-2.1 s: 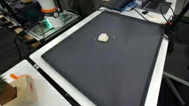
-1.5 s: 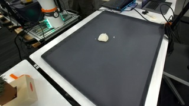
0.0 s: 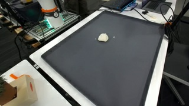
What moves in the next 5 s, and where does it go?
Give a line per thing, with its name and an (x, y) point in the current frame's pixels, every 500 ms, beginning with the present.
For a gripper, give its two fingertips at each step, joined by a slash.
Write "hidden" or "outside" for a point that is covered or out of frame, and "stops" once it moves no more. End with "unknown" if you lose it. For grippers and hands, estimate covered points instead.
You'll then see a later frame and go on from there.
wooden stick: hidden hidden hidden hidden hidden (105, 9) (106, 19) (104, 25) (102, 28) (103, 29) (105, 29)
gripper: outside outside outside outside outside (103, 5)/(105, 5) (104, 16)/(106, 15) (102, 23)/(104, 22) (99, 26)/(101, 25) (100, 27)/(102, 25) (103, 26)/(104, 25)

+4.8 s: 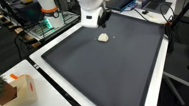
wooden stick: (104, 29) (106, 28) (108, 27) (110, 22) (111, 18) (110, 16) (105, 21) (99, 26) (96, 30) (95, 34) (95, 37)
gripper: (102, 27)/(103, 25) (104, 25)/(106, 24) (106, 24)/(108, 23) (110, 18)/(112, 17) (112, 11)/(114, 11) (110, 12)/(112, 11) (105, 17)/(107, 17) (100, 22)/(101, 23) (97, 26)/(99, 27) (96, 30)/(98, 30) (96, 33)/(98, 33)

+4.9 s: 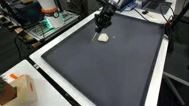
wooden stick: (95, 36) (94, 38) (94, 40) (93, 41) (94, 38) (99, 29) (102, 17) (104, 8) (104, 6) (107, 13) (106, 22)
gripper: (96, 32)/(98, 33) (96, 35)/(98, 35) (95, 37)/(96, 37) (95, 37)/(96, 38) (96, 34)/(97, 35) (99, 25)/(101, 25) (103, 12)/(104, 12) (104, 3)/(105, 2) (104, 1)/(105, 1) (107, 7)/(108, 7) (107, 20)/(108, 19)

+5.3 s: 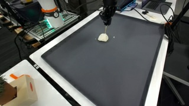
wooden stick: (106, 29) (104, 32) (104, 33) (104, 34) (103, 34) (103, 35) (103, 35) (104, 34) (104, 30) (105, 25) (106, 21)
gripper: (106, 25)/(107, 24) (104, 29)/(105, 28) (103, 30)/(105, 29) (103, 30)/(104, 29) (103, 32)/(104, 31) (103, 33)/(104, 32) (103, 33)/(104, 32) (104, 32)/(105, 31) (105, 28)/(106, 27) (106, 22)/(107, 21) (105, 17)/(107, 16)

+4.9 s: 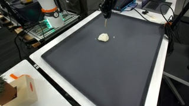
wooden stick: (106, 22) (106, 20) (107, 24) (107, 31) (102, 36) (98, 37) (96, 37) (95, 38) (94, 38) stops
gripper: (106, 18)/(107, 17) (106, 14)/(107, 13) (107, 15)/(108, 15) (107, 28)/(109, 28) (103, 33)/(105, 34) (98, 32)/(100, 33) (98, 34)/(99, 34) (97, 34)/(98, 35) (97, 35)/(98, 36) (98, 37)/(99, 37) (99, 36)/(100, 37)

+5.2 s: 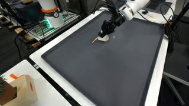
wooden stick: (96, 39) (97, 37) (99, 35) (100, 34) (102, 31) (105, 30) (106, 30) (108, 30) (108, 29) (110, 28) (111, 28)
gripper: (99, 36)/(100, 37) (100, 34)/(101, 35) (102, 32)/(103, 32) (103, 30)/(104, 30) (104, 28)/(105, 28) (107, 27)/(107, 26) (109, 27)/(110, 26) (109, 27)/(110, 26) (110, 27)/(110, 26) (111, 26)/(112, 25) (111, 27)/(112, 26)

